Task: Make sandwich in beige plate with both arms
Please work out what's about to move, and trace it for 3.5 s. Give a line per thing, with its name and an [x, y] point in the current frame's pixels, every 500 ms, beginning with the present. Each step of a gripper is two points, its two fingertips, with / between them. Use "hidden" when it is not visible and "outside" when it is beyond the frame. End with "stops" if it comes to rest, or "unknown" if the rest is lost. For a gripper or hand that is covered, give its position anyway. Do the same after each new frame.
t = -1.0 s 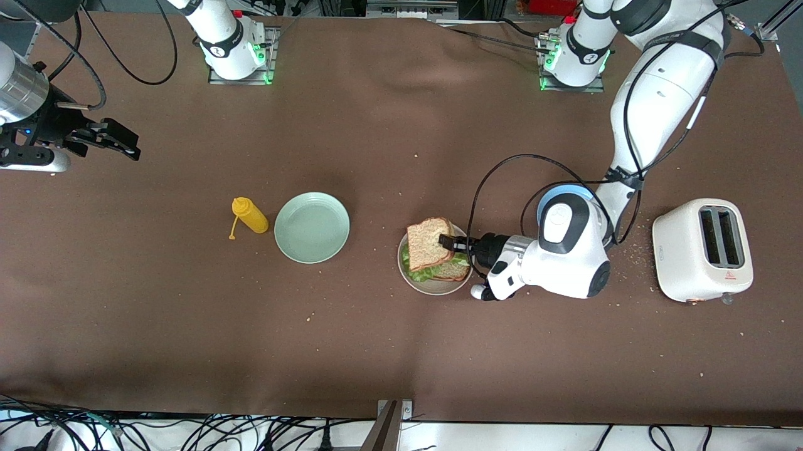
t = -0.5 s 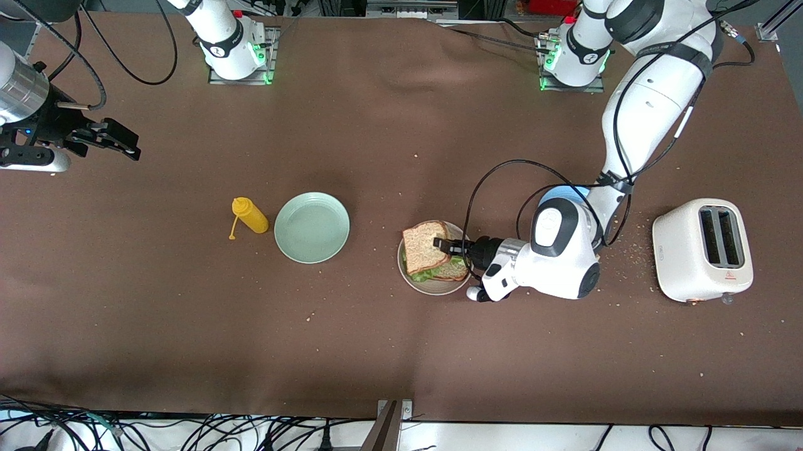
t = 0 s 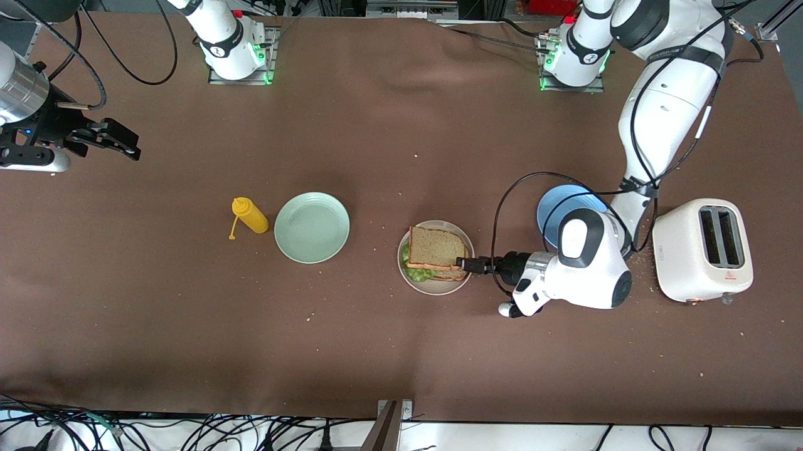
robot's left gripper: [458, 261]/[478, 260] [523, 264]/[549, 264] [557, 256]/[585, 256] [592, 255]/[626, 256] [645, 233]/[687, 234] [660, 169]/[709, 166] [678, 138]/[729, 133] [687, 143]/[737, 137]

